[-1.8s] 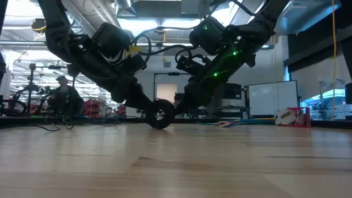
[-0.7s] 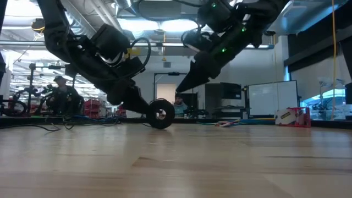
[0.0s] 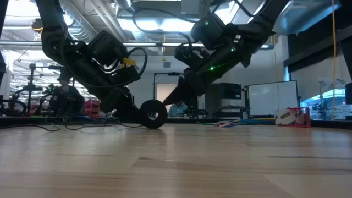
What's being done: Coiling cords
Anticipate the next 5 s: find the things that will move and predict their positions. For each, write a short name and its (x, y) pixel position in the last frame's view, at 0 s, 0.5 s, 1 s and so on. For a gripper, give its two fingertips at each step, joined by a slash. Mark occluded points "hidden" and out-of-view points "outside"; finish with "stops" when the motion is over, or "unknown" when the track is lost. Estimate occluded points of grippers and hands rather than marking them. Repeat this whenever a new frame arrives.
black spool: (153, 114) (153, 114) (155, 113) (155, 113) (155, 114) (155, 114) (155, 114) (155, 114) (155, 114) (156, 114) (162, 113)
robot's left gripper: (145, 123)/(145, 125) (145, 123)/(145, 124) (147, 121)/(147, 122) (147, 121)/(147, 122) (145, 118)/(146, 121) (154, 75)/(154, 75) (151, 99)/(151, 99) (155, 102)/(156, 103) (159, 110)/(159, 111) (152, 118)/(152, 119) (163, 104)/(163, 104)
robot's right gripper: (165, 103)/(167, 101) (161, 106)/(161, 107) (159, 110)/(159, 110) (159, 112)/(160, 111) (161, 114)/(161, 113) (161, 114)/(161, 112) (161, 113)/(161, 112) (160, 113)/(161, 112) (160, 113)/(161, 111) (167, 94)/(168, 94) (183, 101)/(183, 99)

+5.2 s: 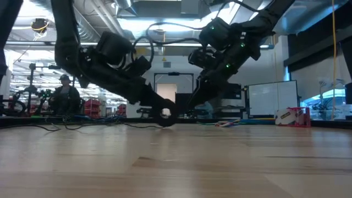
black spool: (166, 113) (161, 112) (157, 111) (158, 108) (158, 105) (161, 100) (163, 95) (164, 93) (165, 92) (165, 92) (166, 95)
robot's left gripper: (167, 106)/(169, 106) (170, 101)/(171, 100) (162, 103)/(162, 101) (162, 101)/(161, 99) (162, 100)/(162, 99) (161, 103)/(160, 101) (167, 91)/(166, 88) (168, 87)/(168, 84) (169, 87)/(168, 84) (169, 87)/(168, 84) (169, 95)/(168, 93)
robot's right gripper: (189, 107)/(188, 105) (193, 112)/(192, 110) (191, 109)/(190, 110) (171, 92)/(176, 94) (166, 101)/(170, 102) (174, 102)/(174, 102) (176, 111)/(176, 111) (172, 111)/(176, 109) (196, 113)/(198, 108) (180, 108)/(184, 105) (180, 118)/(184, 114)

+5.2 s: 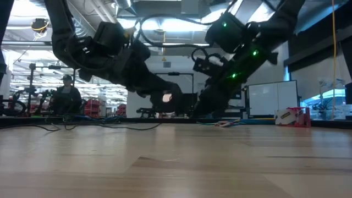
black spool: (167, 97) (167, 96) (168, 96) (170, 84) (173, 68) (174, 69) (171, 81) (167, 89) (163, 98) (164, 102) (164, 105)
thin black cord: (123, 117) (123, 117) (123, 117) (127, 114) (128, 110) (128, 110) (126, 113) (123, 116) (119, 118) stops
robot's left gripper: (171, 93)/(169, 90) (172, 89)/(170, 85) (173, 89)/(171, 86) (173, 89)/(171, 85) (179, 57)/(176, 51) (178, 64)/(175, 58) (178, 71)/(176, 67) (176, 78)/(175, 74) (172, 92)/(171, 89) (174, 96)/(173, 94) (173, 98)/(173, 95)
robot's right gripper: (191, 117)/(194, 112) (193, 100)/(194, 99) (174, 102)/(180, 105) (193, 104)/(193, 104) (185, 103)/(185, 103) (179, 106)/(179, 106) (174, 101)/(174, 101) (159, 103)/(159, 103) (154, 120)/(155, 120) (153, 122)/(156, 123) (167, 113)/(172, 112)

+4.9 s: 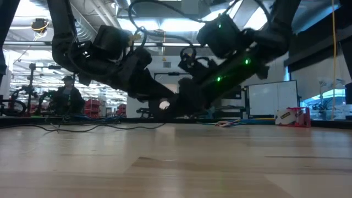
black spool: (164, 105) (164, 104) (166, 109) (166, 114) (165, 114) (165, 114) (164, 114) (162, 114) stops
robot's left gripper: (173, 100)/(172, 97) (173, 98)/(173, 95) (176, 102)/(175, 100) (174, 112)/(174, 110) (170, 120)/(169, 119) (170, 120)/(169, 120) (171, 120)/(170, 119) (172, 116)/(173, 114) (161, 92)/(162, 88) (161, 107)/(161, 106) (154, 119)/(154, 119)
robot's right gripper: (165, 119)/(171, 118) (193, 98)/(196, 97) (176, 98)/(179, 98) (176, 105)/(177, 105) (173, 103)/(175, 103) (181, 102)/(182, 103) (170, 111)/(172, 111) (171, 116)/(172, 116) (172, 117)/(173, 116) (172, 116)/(172, 116) (170, 112)/(171, 112)

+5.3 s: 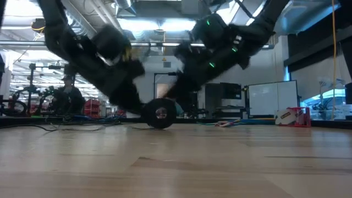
black spool: (161, 113) (156, 113) (160, 114) (158, 114) (158, 114) (152, 114) (154, 114) (158, 114) (157, 114) (156, 114) (154, 114)
robot's left gripper: (149, 126)/(149, 125) (144, 131)/(143, 132) (144, 131)/(144, 131) (144, 130)/(143, 129) (146, 102)/(143, 101) (146, 107)/(143, 107) (143, 109)/(141, 107) (143, 109)/(141, 107) (144, 108)/(142, 106) (144, 93)/(144, 90) (149, 101)/(149, 98)
robot's right gripper: (163, 102)/(164, 102) (159, 88)/(160, 89) (165, 111)/(165, 111) (162, 108)/(162, 107) (163, 109)/(163, 108) (163, 109)/(163, 108) (161, 104)/(161, 103) (180, 101)/(176, 102) (165, 106)/(163, 106) (160, 109)/(159, 109) (161, 110)/(160, 110)

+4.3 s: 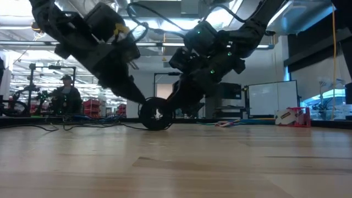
robot's left gripper: (144, 105)/(142, 102) (146, 94)/(146, 92) (150, 102)/(151, 99) (157, 93)/(158, 91) (154, 94)/(154, 89) (150, 112)/(150, 111) (153, 121)/(153, 122) (153, 124)/(153, 125) stops
robot's right gripper: (163, 111)/(161, 111) (161, 109)/(160, 109) (161, 110)/(160, 110) (161, 110)/(160, 110) (162, 111)/(161, 110) (161, 111)/(161, 110) (167, 105)/(166, 105) (170, 87)/(168, 90) (174, 108)/(171, 109) (167, 104)/(165, 105) (157, 105)/(155, 106)

